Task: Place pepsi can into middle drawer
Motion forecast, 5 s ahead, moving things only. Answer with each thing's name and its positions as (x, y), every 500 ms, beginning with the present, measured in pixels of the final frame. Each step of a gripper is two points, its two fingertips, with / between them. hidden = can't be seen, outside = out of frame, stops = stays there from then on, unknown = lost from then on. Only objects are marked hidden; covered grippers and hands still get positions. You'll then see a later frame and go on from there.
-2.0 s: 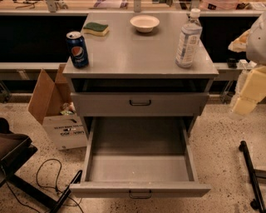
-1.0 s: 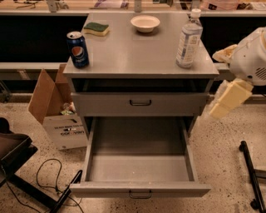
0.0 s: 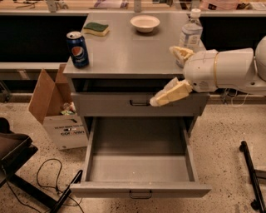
blue pepsi can: (77, 50) (77, 50) (77, 50) (77, 50) (77, 50) (77, 50) (77, 50) (76, 50) (74, 50) (72, 51) (72, 51)
robot gripper with cream fingers: (151, 103)/(170, 49) (143, 99)/(165, 46) (125, 88)/(150, 41) (103, 74)/(132, 37) (84, 62)/(116, 31) (73, 56)/(106, 31) (69, 55)/(104, 33) (66, 49)/(90, 33) (60, 41)/(75, 30) (58, 42)/(73, 31) (58, 43)/(73, 32)

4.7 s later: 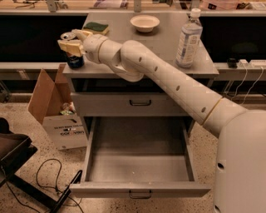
blue pepsi can: (72, 51) (72, 52) (79, 53) (78, 53) (80, 51) (85, 46) (95, 43) (102, 56) (102, 86) (102, 106) (108, 106)
robot gripper with cream fingers: (58, 42)/(73, 31) (58, 43)/(73, 32) (66, 47)/(83, 35) (66, 48)/(82, 36) (67, 46)/(84, 34) (73, 40)/(89, 27) (82, 37)/(99, 23) (87, 50)/(106, 35) (89, 81)/(106, 66) (90, 103)/(105, 86) (96, 104)/(110, 87)

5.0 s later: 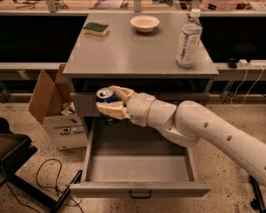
blue pepsi can: (108, 106) (123, 102) (138, 108) (137, 111) (134, 120) (130, 132) (127, 145) (124, 148) (119, 153) (116, 156) (116, 156)
robot gripper with cream fingers: (96, 104)/(110, 87) (112, 101)/(122, 84) (130, 109)/(135, 92) (129, 113)/(133, 95) (126, 122)/(130, 104) (123, 134)/(127, 117) (120, 147)/(124, 131) (117, 149)/(121, 134) (112, 153)/(117, 138) (109, 155)/(115, 141) (109, 155)/(115, 141)

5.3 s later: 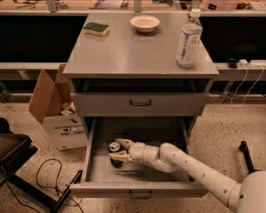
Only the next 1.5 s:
robot gripper with cream fingers: (109, 155)/(116, 140) (111, 164)/(122, 135) (114, 169)/(126, 135) (119, 172)/(129, 136)

